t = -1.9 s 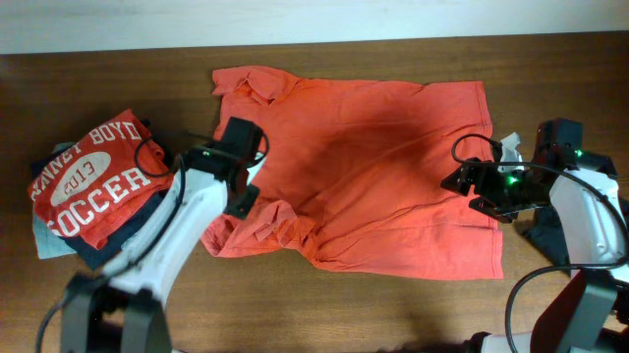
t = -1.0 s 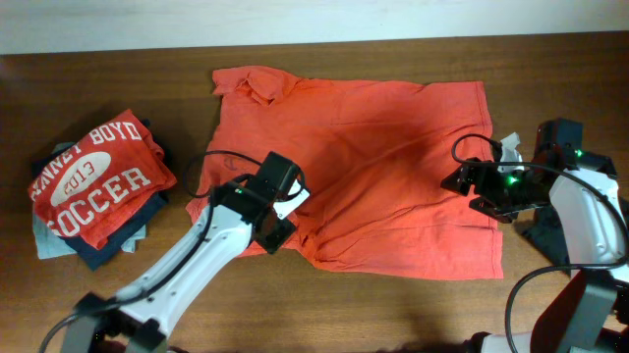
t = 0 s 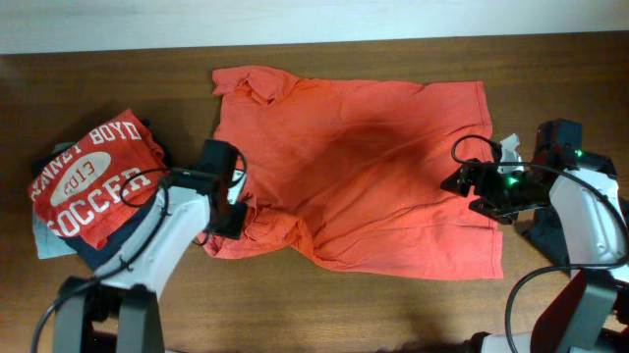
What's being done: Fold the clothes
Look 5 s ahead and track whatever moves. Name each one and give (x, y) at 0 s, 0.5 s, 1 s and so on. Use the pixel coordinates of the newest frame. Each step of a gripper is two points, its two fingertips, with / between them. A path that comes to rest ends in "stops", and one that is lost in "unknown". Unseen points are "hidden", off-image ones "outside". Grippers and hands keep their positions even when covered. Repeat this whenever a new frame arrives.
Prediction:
robot's left gripper: (210, 221)/(233, 226) (258, 212)/(280, 226) (268, 227)/(285, 241) (276, 224)/(276, 224) (289, 206)/(289, 206) (293, 212)/(293, 212) (326, 160)/(322, 191) (294, 189)/(298, 201) (293, 216)/(293, 216) (311, 193)/(311, 193) (307, 137)/(314, 148)

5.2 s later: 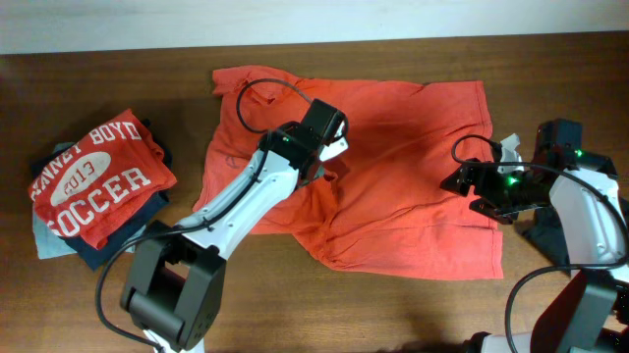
robot's left gripper: (291, 148)/(298, 161) (310, 171)/(312, 174) (273, 137)/(295, 162) (236, 156)/(266, 176) (218, 188)/(249, 191) (240, 202)/(251, 203) (227, 208)/(227, 208) (220, 210)/(220, 210) (205, 213)/(205, 213) stops
robot's right gripper: (442, 185)/(469, 205) (442, 185)/(469, 205) (442, 187)/(469, 206) (445, 191)/(476, 212) (448, 199)/(481, 219) (453, 201)/(488, 222) (470, 215)/(478, 220) (468, 217)/(468, 217) (471, 212)/(472, 212) (458, 210)/(480, 225) (473, 226)/(500, 250)

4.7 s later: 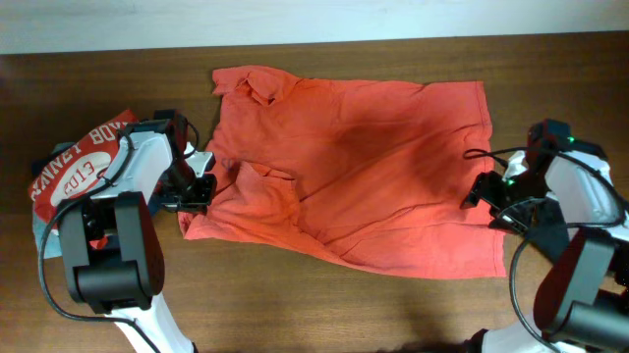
plain red t-shirt: (355, 172) (354, 172) (353, 172) (353, 169) (352, 165) (348, 159) stops
robot's left gripper: (202, 211)/(202, 211) (202, 211)/(202, 211) (203, 210)/(203, 210) (202, 209)/(202, 209) (200, 200)/(200, 200) (199, 187)/(199, 187) (198, 187)/(198, 187) (193, 188)/(197, 188) (195, 160)/(211, 161) (235, 169)/(250, 174) (229, 172)/(243, 178)
robot's right gripper: (462, 207)/(489, 226) (468, 244)/(491, 267) (468, 263)/(478, 275) (475, 278)/(475, 278) (489, 263)/(489, 263) (496, 240)/(497, 240) (476, 193)/(477, 194) (466, 185)/(493, 201) (465, 203)/(484, 215) (457, 201)/(479, 215) (455, 199)/(476, 213)

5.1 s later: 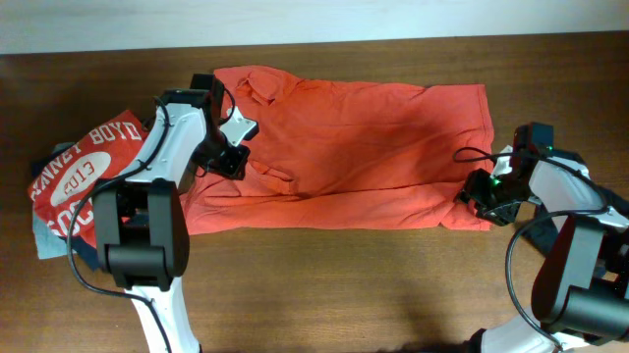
robot's left gripper: (234, 172)/(241, 175) (234, 145)/(234, 145) (223, 135)/(223, 135) (210, 137)/(210, 137) (198, 135)/(218, 142) (218, 154)/(219, 154) (231, 183)/(231, 183) (230, 183)/(230, 183) (223, 181)/(230, 182) (212, 162)/(222, 164) (221, 165)/(226, 167)
robot's right gripper: (454, 200)/(475, 213) (457, 204)/(473, 215) (461, 207)/(473, 215) (475, 204)/(485, 210) (472, 199)/(493, 211) (480, 211)/(487, 215) (470, 217)/(474, 219) (493, 224)/(493, 224) (524, 226)/(524, 226) (494, 187)/(494, 188) (457, 199)/(459, 200)

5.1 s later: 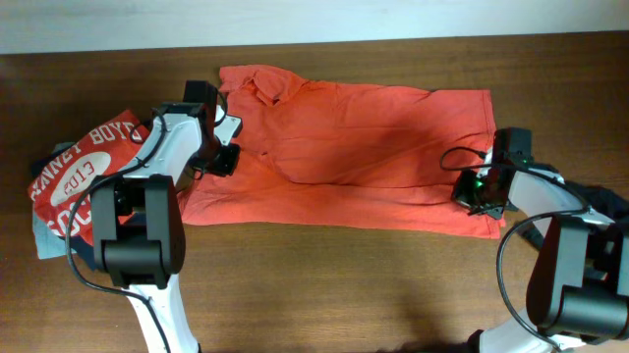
plain red t-shirt: (350, 157) (360, 158) (366, 161) (367, 160) (366, 161) (363, 163) (362, 163) (362, 163) (363, 168) (365, 178) (365, 178)
robot's left gripper: (220, 167)/(226, 168) (205, 165)/(209, 165) (227, 148)/(238, 152) (252, 165)/(255, 168) (229, 152)/(233, 153) (204, 157)/(225, 163) (221, 112)/(234, 117) (240, 154)/(242, 155) (237, 184)/(237, 184) (227, 179)/(227, 179) (198, 166)/(206, 169)
robot's right gripper: (459, 199)/(460, 200) (482, 205)/(486, 208) (478, 204)/(484, 208) (478, 204)/(484, 208) (474, 202)/(485, 210) (492, 171)/(514, 187) (481, 148)/(481, 148) (442, 180)/(442, 180) (441, 206)/(441, 206) (455, 198)/(455, 198) (480, 193)/(481, 193)

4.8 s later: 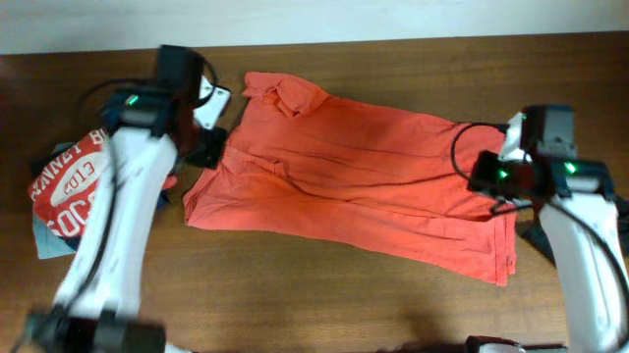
plain red t-shirt: (365, 178) (365, 178) (365, 179) (354, 197) (354, 210) stops
robot's left gripper: (202, 150)/(204, 151) (213, 193)/(234, 199) (230, 212)/(230, 212) (225, 258)/(225, 258) (223, 260)/(231, 258) (214, 149)/(247, 147) (215, 120)/(254, 128) (249, 127)/(276, 150) (251, 129)/(267, 157) (252, 121)/(259, 136) (241, 131)/(241, 131)
robot's right gripper: (478, 180)/(478, 180) (460, 225)/(461, 225) (446, 241)/(446, 241) (447, 253)/(448, 253) (454, 246)/(456, 247) (456, 189)/(480, 201) (448, 164)/(471, 180) (454, 166)/(480, 178) (452, 170)/(477, 184) stops

